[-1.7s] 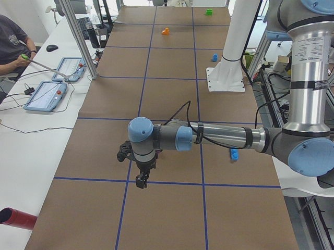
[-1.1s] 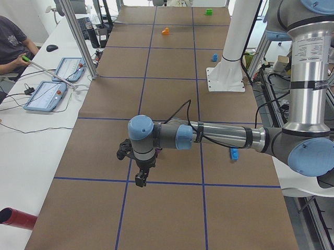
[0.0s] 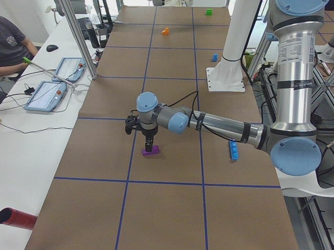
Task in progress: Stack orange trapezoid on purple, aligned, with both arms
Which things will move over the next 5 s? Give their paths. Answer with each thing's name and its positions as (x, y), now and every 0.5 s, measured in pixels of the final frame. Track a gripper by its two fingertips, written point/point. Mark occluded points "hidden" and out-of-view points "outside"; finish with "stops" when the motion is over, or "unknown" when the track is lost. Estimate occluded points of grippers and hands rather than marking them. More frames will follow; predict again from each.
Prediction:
purple trapezoid block: (150, 151) (150, 151) (150, 151) (150, 148) (150, 133) (149, 118) (153, 92) (157, 76) stops
robot's left gripper: (150, 150)/(152, 135) (151, 154)/(151, 140) (152, 155)/(152, 143) (153, 155)/(153, 146) (153, 146)/(153, 141) (150, 126)/(152, 121) (155, 94)/(157, 91) (158, 77)/(161, 74) (158, 77)/(161, 75) (159, 78)/(162, 76) (155, 75)/(162, 70)

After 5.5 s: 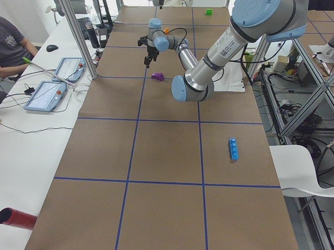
orange trapezoid block: (165, 32) hidden hidden hidden hidden hidden hidden (158, 29) (158, 44) (159, 57) (159, 61)
robot's left gripper: (147, 66)/(154, 60) (147, 63)/(153, 56) (146, 63)/(153, 56) (146, 64)/(153, 58) (147, 65)/(153, 59) (147, 66)/(153, 59) (148, 67)/(154, 61) (143, 76)/(150, 69) (133, 101)/(142, 93) (127, 129)/(138, 119) (128, 137)/(139, 126)
robot's right gripper: (162, 13)/(163, 10) (164, 27)/(164, 23) (165, 33)/(166, 28) (166, 34)/(166, 30) (166, 35)/(167, 30) (167, 35)/(167, 32) (166, 32)/(166, 30) (157, 32)/(158, 30) (151, 48)/(153, 46) (159, 62)/(162, 60) (161, 69)/(164, 67)

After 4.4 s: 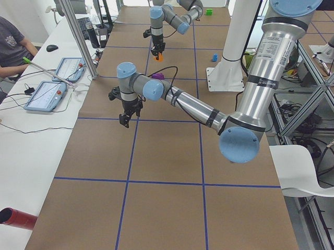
orange trapezoid block: (159, 57) (159, 61) (160, 64) (161, 68) (160, 69) stops
robot's left gripper: (128, 126)/(138, 116) (128, 136)/(139, 126) stops
robot's right gripper: (158, 60)/(160, 58) (162, 69)/(164, 67) (160, 70)/(163, 68) (160, 71)/(162, 69) stops

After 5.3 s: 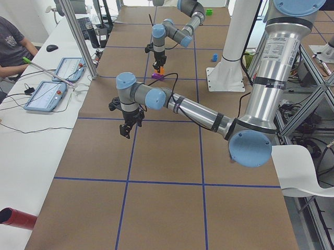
robot's left gripper: (129, 138)/(140, 127) (129, 138)/(140, 127) (129, 138)/(140, 127) (129, 139)/(140, 128) (129, 139)/(140, 129) (130, 139)/(140, 128) (129, 139)/(140, 128) (127, 144)/(139, 132) (131, 164)/(142, 150) (142, 178)/(152, 162) (143, 181)/(152, 165)
robot's right gripper: (159, 73)/(162, 71) (160, 74)/(162, 71) (160, 74)/(162, 72) (160, 75)/(163, 73) (160, 75)/(163, 73) (158, 76)/(162, 72) (153, 70)/(159, 64) (149, 44)/(153, 38) (150, 17)/(151, 12) (159, 8)/(159, 3) (165, 9)/(165, 4)

